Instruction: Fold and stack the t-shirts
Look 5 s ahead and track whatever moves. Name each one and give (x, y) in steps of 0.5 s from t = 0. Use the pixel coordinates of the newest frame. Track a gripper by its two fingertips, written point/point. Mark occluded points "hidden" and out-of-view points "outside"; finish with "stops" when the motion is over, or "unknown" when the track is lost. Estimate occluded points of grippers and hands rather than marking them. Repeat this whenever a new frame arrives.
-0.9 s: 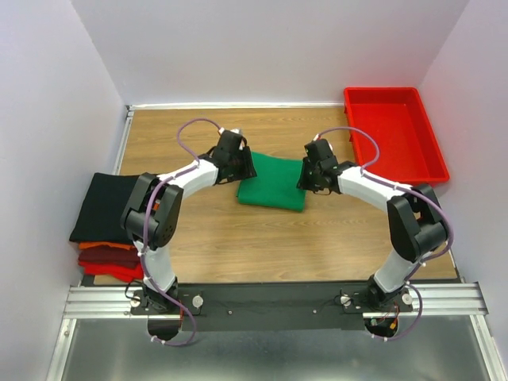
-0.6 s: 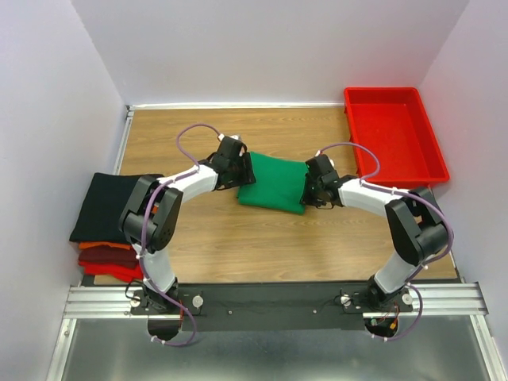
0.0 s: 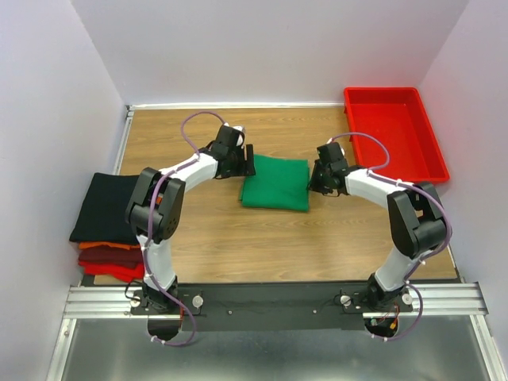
folded green t-shirt: (275, 183) (275, 183) (281, 183) (274, 180) (220, 163) (168, 161) (148, 161) (139, 157) (129, 162) (118, 181) (118, 200)
robot's left gripper: (238, 174)/(255, 173) (244, 180)/(260, 179) (257, 180)/(266, 179) (252, 178)/(252, 178) (191, 159)/(191, 159) (148, 156)/(148, 156) (129, 146)/(129, 146) (120, 139)/(120, 139) (108, 145)/(108, 145) (102, 182)/(102, 182) (91, 208)/(98, 192)
robot's right gripper: (308, 187)/(311, 188) (306, 183)/(311, 185) (303, 178)/(309, 180) (303, 174)/(310, 176) (304, 170)/(310, 173) (303, 170)/(309, 172) (303, 170)/(309, 172) (303, 170)/(309, 173) (303, 169)/(309, 171) (300, 172)/(306, 174) (297, 179)/(303, 181)

